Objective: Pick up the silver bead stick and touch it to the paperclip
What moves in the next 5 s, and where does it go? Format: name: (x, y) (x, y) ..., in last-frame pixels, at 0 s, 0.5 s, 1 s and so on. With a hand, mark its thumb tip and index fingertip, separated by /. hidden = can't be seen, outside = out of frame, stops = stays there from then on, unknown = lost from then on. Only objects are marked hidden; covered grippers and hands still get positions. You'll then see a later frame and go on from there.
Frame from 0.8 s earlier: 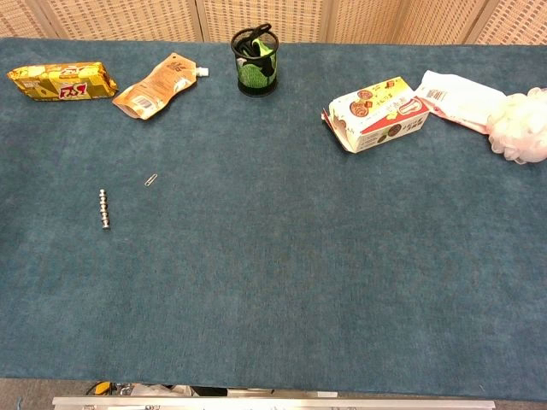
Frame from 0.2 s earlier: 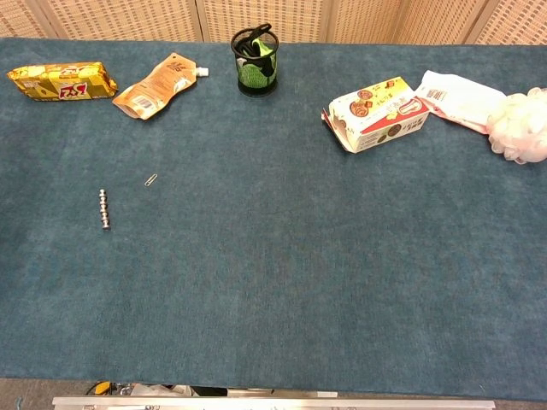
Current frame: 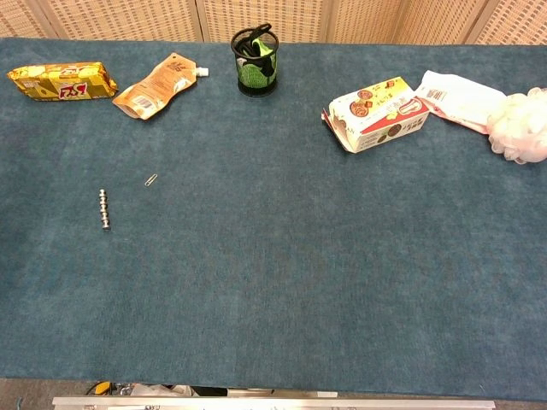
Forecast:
robot hand: outside outside (25, 176)/(58, 119) (63, 182)/(91, 155) (79, 195)/(100, 177) (89, 200)/(104, 187) (91, 200)/(102, 189) (92, 198)/(101, 190) (94, 199)/(103, 190) (94, 201)/(104, 192) (92, 204)/(104, 194)

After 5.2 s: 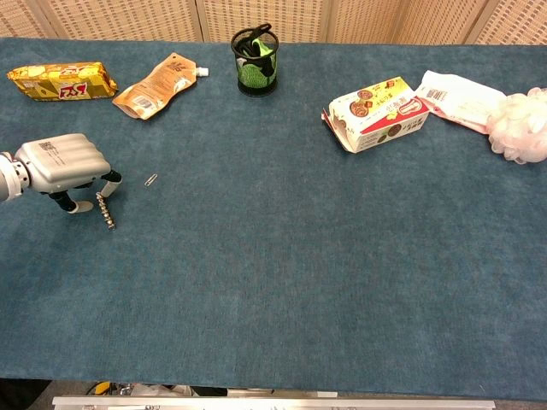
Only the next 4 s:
silver bead stick: (105, 210) (104, 213) (104, 214) (103, 218) (105, 213) (116, 186) (127, 161) (127, 166) (124, 169)
robot hand: (91, 206)/(103, 196) (95, 207)/(102, 198) (96, 208)/(101, 200) (96, 210)/(99, 202) (96, 205)/(97, 197) (99, 184)/(95, 174) (107, 166)/(100, 158) (108, 170)/(100, 164) (105, 173)/(97, 167)

